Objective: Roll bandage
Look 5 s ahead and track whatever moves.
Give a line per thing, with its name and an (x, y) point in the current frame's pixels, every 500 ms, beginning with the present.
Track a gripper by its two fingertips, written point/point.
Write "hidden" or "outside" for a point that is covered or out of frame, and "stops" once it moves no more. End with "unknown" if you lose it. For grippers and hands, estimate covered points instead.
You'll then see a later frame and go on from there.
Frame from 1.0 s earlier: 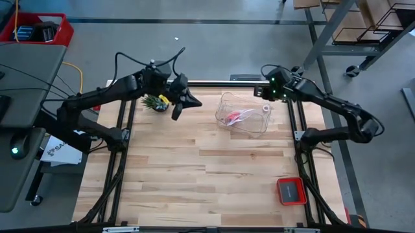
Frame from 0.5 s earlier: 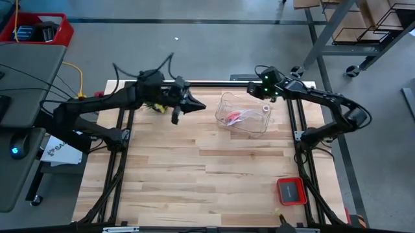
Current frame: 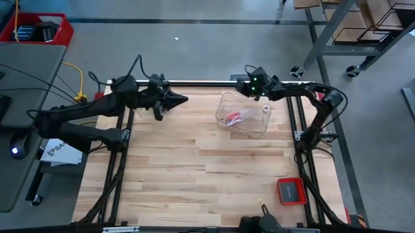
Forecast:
clear plastic container: (243, 114) (240, 126) (238, 135) stops
plastic bag with pink contents: (238, 117) (232, 132) (233, 140) stops
robot's left gripper: (189, 99)/(189, 99) (181, 97)/(181, 97) (183, 108)/(183, 108) (176, 114)/(176, 114) (172, 121)/(172, 121) (174, 125)/(174, 125) (175, 130)/(175, 130) stops
robot's right gripper: (237, 91)/(237, 91) (223, 106)/(223, 106) (218, 109)/(218, 109) (232, 83)/(232, 83) (234, 105)/(234, 105) (237, 119)/(237, 119) (266, 128)/(266, 128) (269, 128)/(269, 128) (260, 135)/(260, 135) (257, 136)/(257, 136) (256, 136)/(256, 136)

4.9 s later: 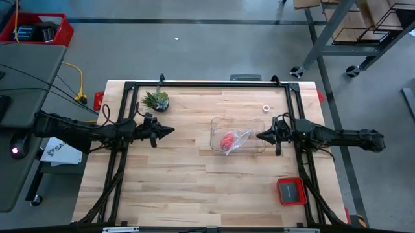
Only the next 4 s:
robot's left gripper: (175, 130)/(175, 130) (175, 130)/(175, 130) (167, 129)/(167, 129) stops

